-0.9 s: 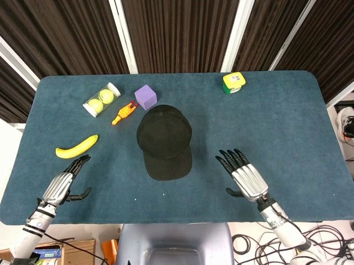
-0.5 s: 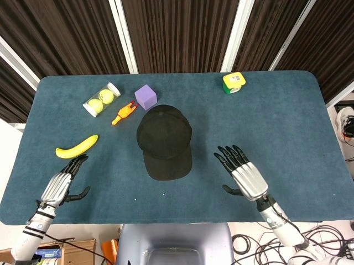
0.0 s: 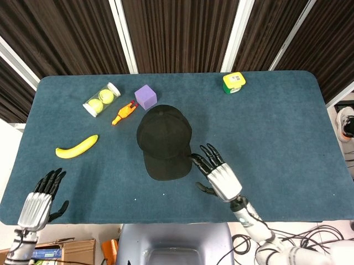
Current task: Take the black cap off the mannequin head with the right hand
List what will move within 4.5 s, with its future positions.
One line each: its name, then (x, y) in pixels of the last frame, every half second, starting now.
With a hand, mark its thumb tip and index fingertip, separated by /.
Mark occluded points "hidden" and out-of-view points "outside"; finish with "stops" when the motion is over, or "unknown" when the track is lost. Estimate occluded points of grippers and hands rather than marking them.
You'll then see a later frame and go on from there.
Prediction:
black cap: (164, 142) (164, 142) (164, 142) (163, 140) (163, 137) (160, 126) (180, 99) (230, 115) (219, 144) (220, 154)
left robot hand: (67, 202)/(65, 172) (64, 212)/(64, 183) (63, 211)/(63, 183) (61, 211)/(61, 183) (60, 211)/(59, 183) (59, 211)/(57, 183) (59, 211)/(57, 183) (61, 211)/(60, 182) (61, 212)/(60, 183) (59, 213)/(57, 184)
right robot hand: (196, 183)/(189, 157) (180, 178)/(175, 160) (179, 177)/(176, 162) (179, 173)/(179, 161) (178, 171)/(178, 162) (175, 159)/(173, 157) (193, 139)/(190, 138) (231, 141)/(228, 141) (225, 160)/(223, 150) (230, 199)/(217, 173)

